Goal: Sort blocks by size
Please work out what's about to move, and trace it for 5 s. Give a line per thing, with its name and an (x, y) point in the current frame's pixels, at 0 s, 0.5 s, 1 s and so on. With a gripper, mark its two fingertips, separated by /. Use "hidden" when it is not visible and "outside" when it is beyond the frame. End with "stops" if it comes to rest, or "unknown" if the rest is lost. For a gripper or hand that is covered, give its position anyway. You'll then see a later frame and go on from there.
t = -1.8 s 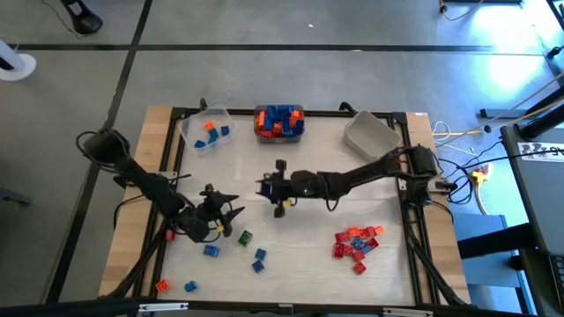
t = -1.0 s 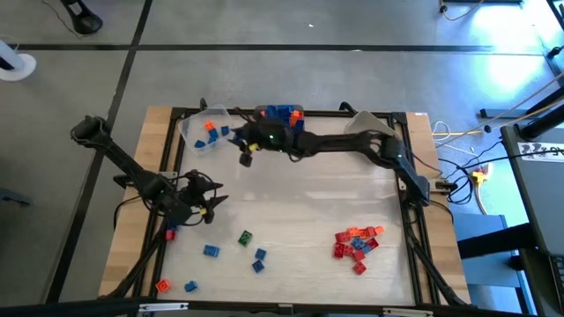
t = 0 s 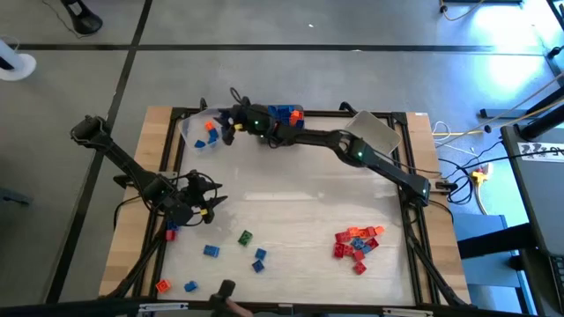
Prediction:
small blue block: (261, 254) (261, 254) (261, 254) (261, 254) (261, 254) (261, 254) (261, 254) (261, 254) (261, 254) (263, 249) (267, 241)
robot's left gripper: (223, 186)/(227, 196) (223, 185)/(227, 195) (223, 184)/(227, 194) (222, 184)/(227, 194) (222, 184)/(227, 194) (231, 193)/(233, 205) (246, 213)/(247, 226) (261, 232)/(260, 245) (263, 241)/(261, 253) (266, 241)/(264, 253) (271, 227)/(271, 239)
robot's right gripper: (215, 116)/(219, 110) (215, 116)/(219, 109) (215, 116)/(221, 107) (213, 122)/(218, 110) (240, 138)/(243, 123) (277, 155)/(279, 139) (305, 180)/(308, 165) (312, 222)/(314, 207) (303, 239)/(305, 225) stops

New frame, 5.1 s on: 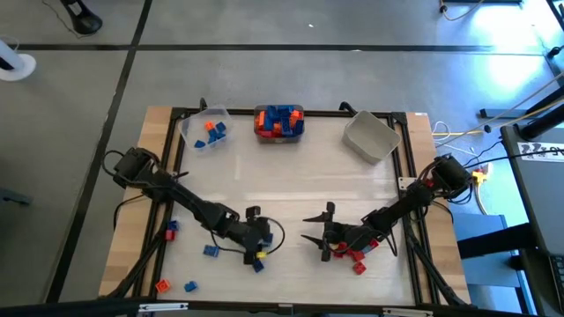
small blue block: (268, 239) (270, 237) (271, 235) (273, 233) (269, 218) (254, 175) hidden hidden hidden hidden (191, 134)
robot's left gripper: (270, 232)/(270, 244) (271, 229)/(271, 241) (272, 226)/(272, 238) (275, 229)/(275, 240) (276, 226)/(276, 234) (253, 166)/(258, 173) (230, 130)/(236, 135) (215, 117)/(222, 120) (211, 114)/(221, 120) (237, 146)/(244, 157) (223, 198)/(227, 210)

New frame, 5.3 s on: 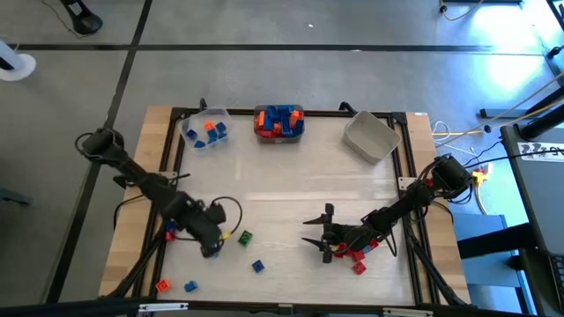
robot's left gripper: (214, 227)/(218, 239) (213, 252)/(217, 263) (205, 270)/(209, 281) (193, 276)/(197, 288) (191, 276)/(195, 288) (189, 276)/(194, 289) (190, 278)/(195, 291) (193, 279)/(196, 286) (225, 245)/(226, 250) (237, 171)/(239, 175) (220, 131)/(224, 135)

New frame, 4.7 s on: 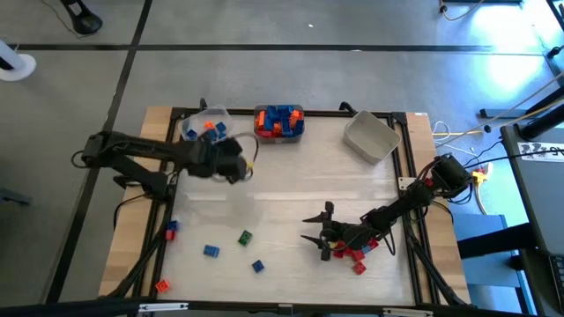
small blue block: (258, 266) (258, 266) (258, 266) (258, 266) (258, 266) (258, 266) (258, 266) (258, 266) (258, 266) (261, 262) (260, 224)
robot's left gripper: (229, 148)/(232, 153) (218, 124)/(221, 128) (215, 117)/(220, 121) (220, 120)/(228, 128) (243, 163)/(246, 175) (255, 214)/(254, 228) (261, 254)/(256, 266) (262, 258)/(256, 270) (264, 260)/(257, 272) (263, 262)/(260, 268) (268, 229)/(267, 237)

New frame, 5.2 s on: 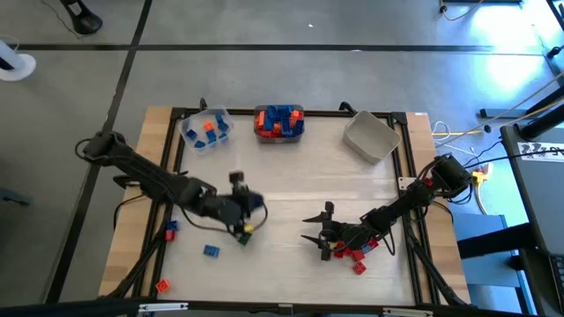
small blue block: (258, 203) hidden hidden hidden hidden (226, 125) stops
robot's left gripper: (262, 198)/(262, 206) (239, 146)/(243, 154) (215, 126)/(221, 131) (207, 120)/(215, 125) (222, 126)/(230, 135) (222, 172)/(226, 183) (203, 201)/(206, 213) (175, 219)/(178, 231) (166, 221)/(168, 233) (164, 223)/(165, 235) (169, 225)/(168, 237)

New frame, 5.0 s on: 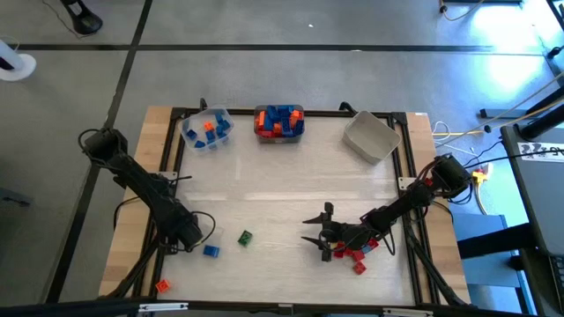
robot's left gripper: (169, 225)/(168, 237) (176, 225)/(176, 237) (168, 216)/(169, 228) (170, 212)/(172, 224) (176, 215)/(178, 226) (198, 215)/(201, 227) (199, 236)/(201, 249) (175, 265)/(179, 278) (162, 278)/(166, 291) (162, 277)/(166, 290) (156, 267)/(159, 280)

